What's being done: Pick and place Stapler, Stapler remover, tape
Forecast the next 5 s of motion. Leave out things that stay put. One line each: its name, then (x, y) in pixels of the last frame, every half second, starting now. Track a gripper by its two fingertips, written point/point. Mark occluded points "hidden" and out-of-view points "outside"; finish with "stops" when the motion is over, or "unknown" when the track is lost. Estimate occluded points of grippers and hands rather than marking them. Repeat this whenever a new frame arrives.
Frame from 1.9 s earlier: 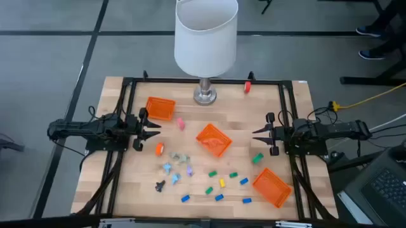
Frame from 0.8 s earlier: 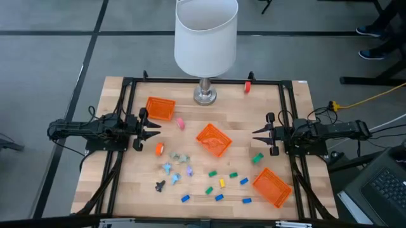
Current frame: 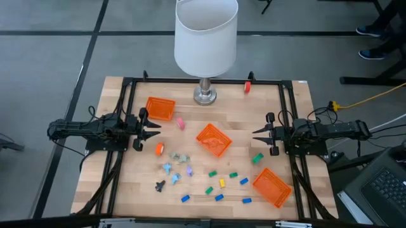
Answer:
robot's left gripper: (161, 127)/(160, 132) (161, 127)/(160, 132) (159, 125)/(158, 130) (155, 121)/(154, 126) (158, 117)/(158, 122) (167, 117)/(167, 121) (161, 122)/(163, 125) (158, 141)/(162, 144) (156, 144)/(162, 148) stops

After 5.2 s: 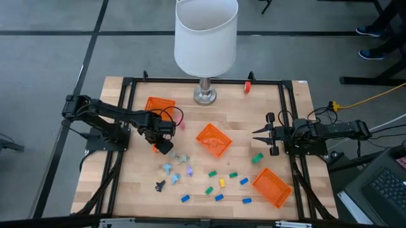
orange tape roll: (156, 146) (155, 138) hidden hidden hidden hidden hidden hidden hidden hidden (153, 107)
robot's left gripper: (158, 144)/(160, 147) (156, 135)/(159, 137) (156, 124)/(159, 126) (153, 113)/(156, 115) (149, 105)/(153, 107) (149, 104)/(153, 106) (152, 105)/(156, 107) (153, 106)/(156, 107) (149, 108)/(153, 109) (150, 107)/(154, 108) (154, 98)/(158, 99)

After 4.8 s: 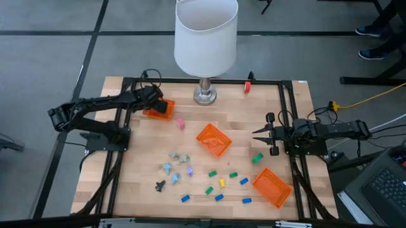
pink tape roll: (181, 124) (181, 124) (181, 124) (181, 124) (181, 124) hidden hidden hidden (181, 110) hidden hidden
robot's left gripper: (153, 102)/(157, 103) (154, 99)/(158, 100) (178, 108)/(180, 112) (183, 118)/(182, 123) (185, 118)/(183, 122) (185, 119)/(180, 126) (182, 121)/(178, 126) (180, 122)/(178, 125) (180, 113)/(180, 116) (167, 99)/(169, 103) (155, 101)/(158, 103)

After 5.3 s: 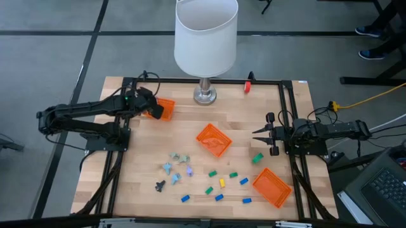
robot's left gripper: (150, 100)/(154, 102) (151, 102)/(154, 103) (157, 104)/(161, 105) (156, 106)/(160, 107) (154, 106)/(158, 107) (153, 105)/(158, 107) (155, 102)/(161, 105) (167, 108)/(171, 113) (173, 126)/(174, 132) (169, 139)/(169, 145) (169, 147)/(168, 153)

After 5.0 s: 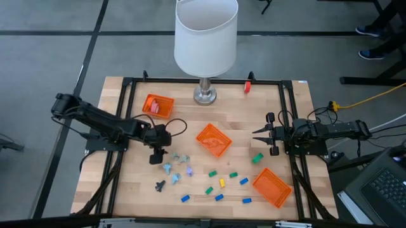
grey-green staple remover: (174, 156) (175, 156) (176, 155) (179, 149) (188, 142) (202, 136) (213, 132) (214, 134) stops
robot's left gripper: (169, 147)/(168, 153) (176, 151)/(175, 159) (176, 153)/(176, 157) (178, 149)/(178, 151) (188, 136)/(188, 138) (203, 131)/(202, 133) (214, 132)/(214, 133) (213, 133)/(212, 135) (213, 136)/(212, 138) (213, 137)/(212, 139) (216, 133)/(215, 136)

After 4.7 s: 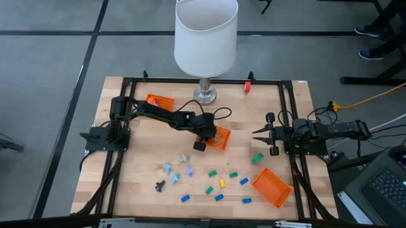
robot's left gripper: (214, 134)/(214, 137) (215, 133)/(214, 136) (213, 127)/(212, 133) (199, 127)/(199, 133) (185, 139)/(185, 145) (180, 145)/(181, 151) (175, 149)/(176, 155) (174, 151)/(175, 157) (178, 156)/(180, 162) (182, 157)/(184, 164) (183, 160)/(184, 162)

